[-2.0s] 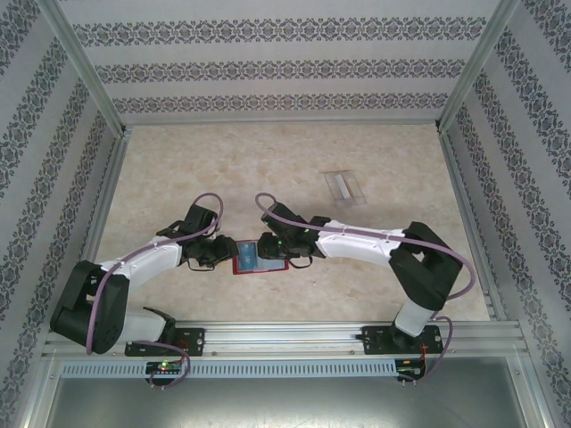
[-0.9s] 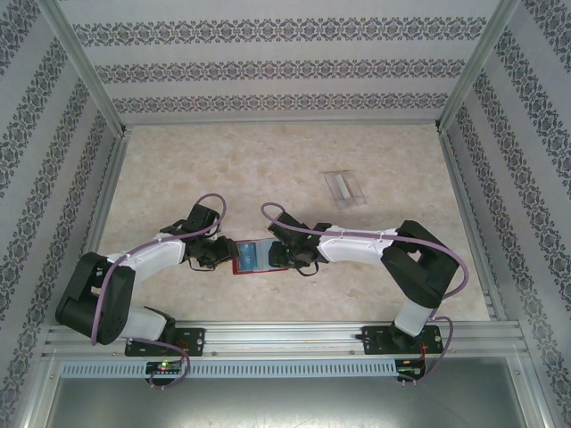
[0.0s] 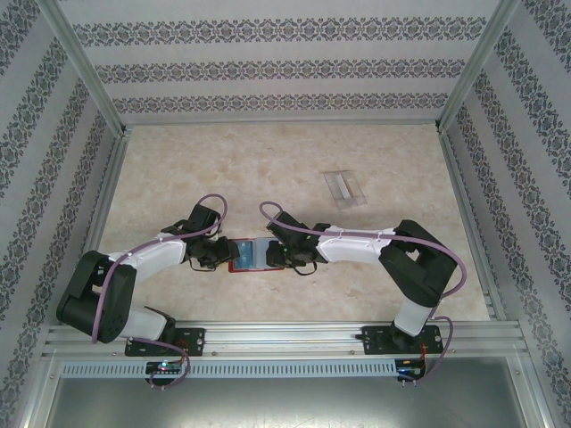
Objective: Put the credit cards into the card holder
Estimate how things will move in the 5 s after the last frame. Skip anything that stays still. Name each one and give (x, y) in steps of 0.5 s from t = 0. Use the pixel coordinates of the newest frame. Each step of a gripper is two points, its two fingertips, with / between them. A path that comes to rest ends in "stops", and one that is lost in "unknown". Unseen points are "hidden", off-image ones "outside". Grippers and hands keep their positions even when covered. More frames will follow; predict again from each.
robot's left gripper: (228, 260)/(237, 256) (230, 259)/(239, 255) (229, 259)/(239, 255) (227, 257)/(242, 250) (215, 251)/(233, 241) (210, 251)/(228, 239) (214, 254)/(228, 245) stops
robot's right gripper: (271, 260)/(276, 260) (267, 259)/(274, 259) (261, 257)/(269, 257) (252, 254)/(261, 253) (242, 252)/(251, 251) (235, 255)/(244, 254) (247, 260)/(256, 258) (245, 257)/(252, 246) (247, 266)/(249, 251) (244, 265)/(245, 251) (244, 266)/(244, 250)

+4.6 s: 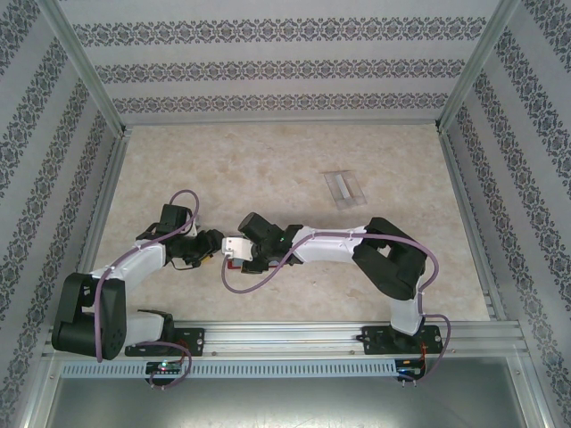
robot's left gripper: (212, 254)/(225, 245) (213, 255)/(226, 245) (213, 255)/(226, 246) (213, 255)/(226, 246) (214, 255)/(227, 246) (224, 246)/(234, 238) (236, 235)/(248, 228) (238, 240)/(250, 234) (235, 239)/(249, 233) stops
robot's right gripper: (244, 265)/(245, 250) (244, 266)/(244, 250) (245, 267)/(245, 252) (245, 263)/(245, 254) (245, 251)/(246, 246) (275, 217)/(285, 211) (288, 230)/(300, 232) (283, 241)/(295, 245) (282, 242)/(293, 246) stops

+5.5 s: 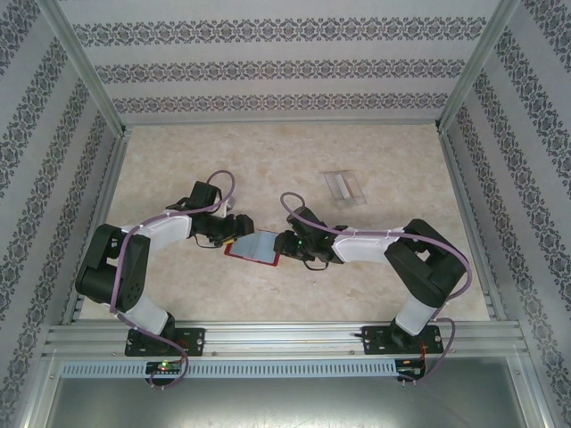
clear plastic card stand: (344, 189) (344, 189) hidden hidden (344, 189) (345, 189) (346, 189) (354, 187) (359, 186) hidden hidden
robot's left gripper: (237, 238)/(253, 232) (239, 239)/(257, 232) (222, 227)/(245, 221) (216, 229)/(240, 223) (215, 229)/(240, 223) (215, 230)/(240, 223) (215, 230)/(240, 223) (216, 230)/(240, 224) (216, 231)/(240, 225) (218, 233)/(242, 226) (219, 228)/(244, 221)
robot's right gripper: (278, 247)/(288, 250) (278, 245)/(288, 248) (323, 187)/(339, 187) (338, 188)/(353, 185) (342, 185)/(357, 182) (337, 181)/(352, 178) (344, 184)/(358, 181) (354, 181)/(362, 179) (357, 178)/(358, 178) (355, 177)/(355, 177) (344, 179)/(344, 179)

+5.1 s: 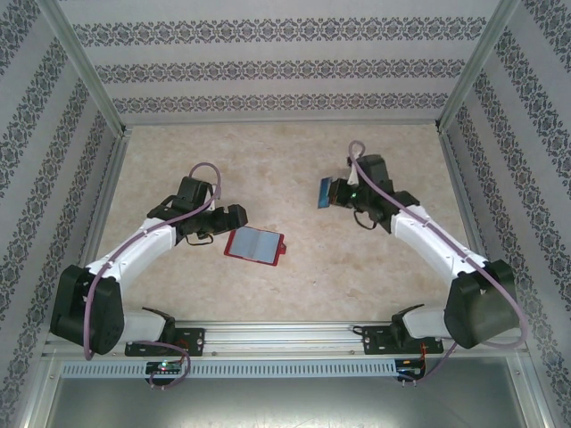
blue credit card with dark stripe: (325, 193) (274, 227) (260, 235) (261, 240) (257, 242) (256, 243) (255, 242) (254, 242) (252, 243) (249, 242) (242, 240)
robot's left gripper: (220, 227)/(244, 220) (216, 230)/(241, 222) (213, 239)/(239, 231) (212, 244)/(238, 236) (216, 247)/(236, 241) (216, 248)/(233, 243) stops
robot's right gripper: (331, 190)/(331, 190) (273, 229)/(273, 229) (268, 230)/(268, 230) (269, 240)/(269, 240) (267, 241)/(267, 241) (265, 241)/(265, 241) (264, 240)/(264, 240) (264, 242)/(264, 242) (264, 243)/(264, 243) (259, 240)/(259, 240) (252, 240)/(252, 240)

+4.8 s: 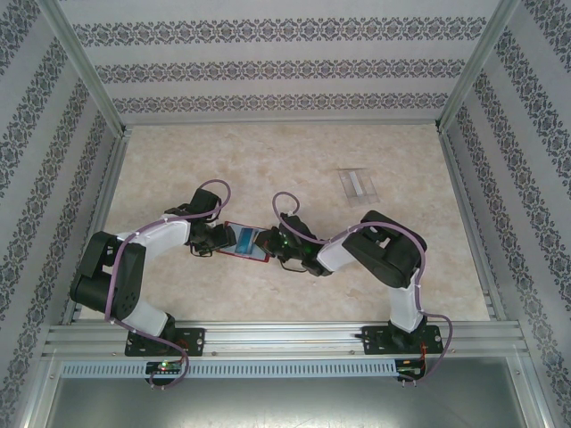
blue credit card with dark stripe: (245, 241) (237, 239) (234, 238) stops
robot's left gripper: (216, 248)/(232, 243) (217, 248)/(231, 244) (217, 248)/(231, 244) (218, 247)/(234, 241) (217, 247)/(242, 238) (217, 247)/(244, 241) (217, 247)/(245, 242) (216, 247)/(243, 244) (216, 247)/(242, 244) (216, 242)/(244, 238) (212, 245)/(239, 240)
robot's right gripper: (255, 241)/(255, 241) (247, 238)/(247, 238) (243, 237)/(243, 237) (241, 236)/(244, 238) (250, 233)/(255, 235) (277, 218)/(284, 220) (297, 210)/(304, 211) (298, 212)/(305, 213) (299, 214)/(306, 215) (261, 231)/(268, 232) (256, 241)/(264, 243)

